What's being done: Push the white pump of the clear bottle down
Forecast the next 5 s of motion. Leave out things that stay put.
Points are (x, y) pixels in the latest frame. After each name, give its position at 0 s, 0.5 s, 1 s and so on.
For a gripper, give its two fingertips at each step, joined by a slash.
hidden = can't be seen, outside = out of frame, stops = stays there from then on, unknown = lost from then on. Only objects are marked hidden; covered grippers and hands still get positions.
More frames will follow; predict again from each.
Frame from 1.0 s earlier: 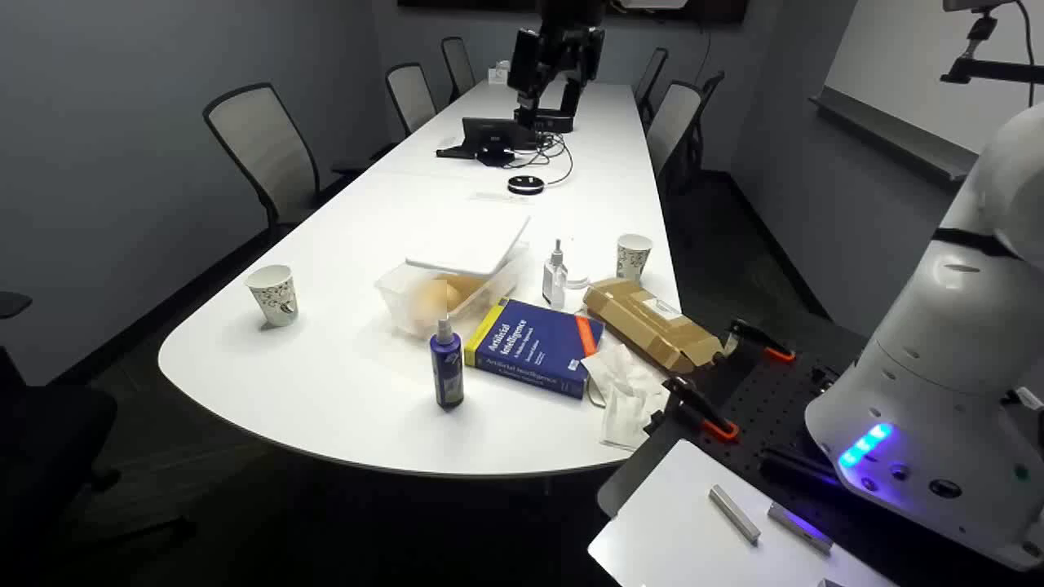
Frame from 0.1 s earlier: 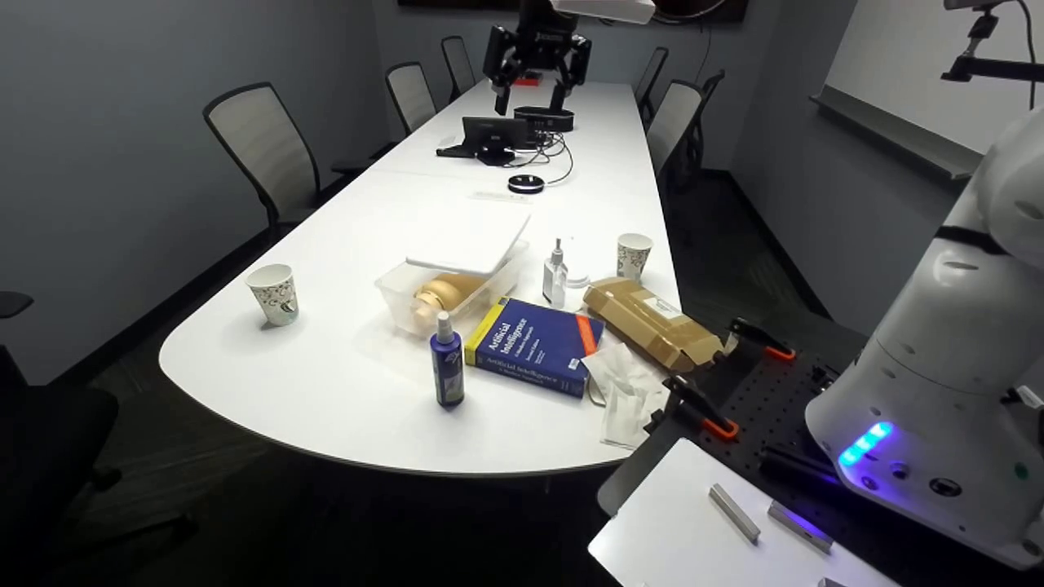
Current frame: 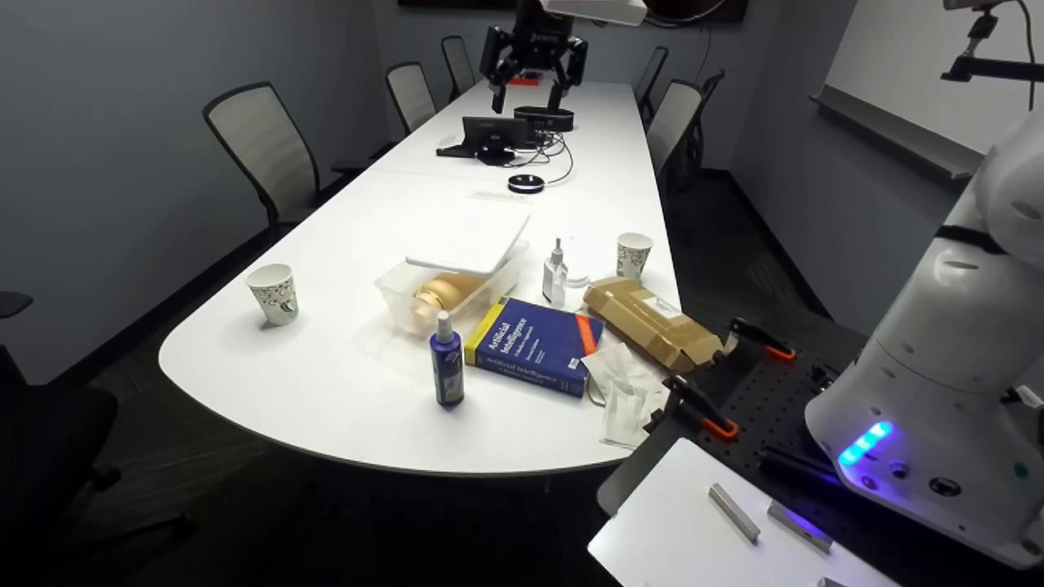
gripper: (548, 113)/(498, 112) (543, 131)/(496, 124) (555, 167)/(513, 157) (565, 204)/(544, 193) (554, 209)/(552, 207) (564, 218)/(563, 217) (561, 220)/(561, 220) (559, 229)/(559, 229) (559, 236)/(559, 236) stops

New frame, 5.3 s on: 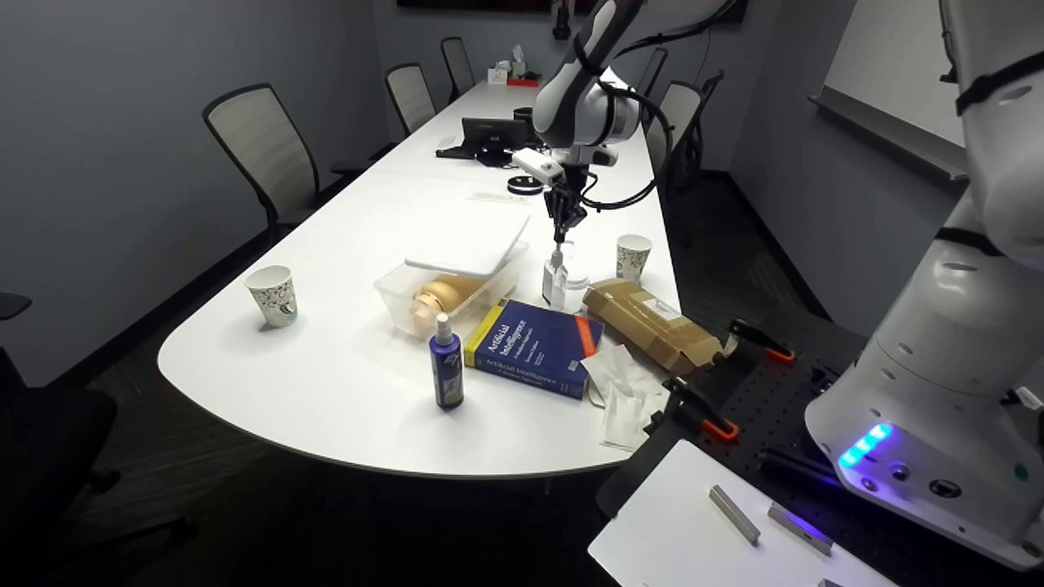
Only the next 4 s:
gripper: (560, 240)/(560, 240) (559, 243)/(559, 243) (559, 243)/(559, 242) (558, 241)/(557, 241) (555, 237)/(555, 237) (552, 235)/(552, 235) (546, 217)/(546, 217) (543, 183)/(533, 176) (558, 163)/(531, 146)

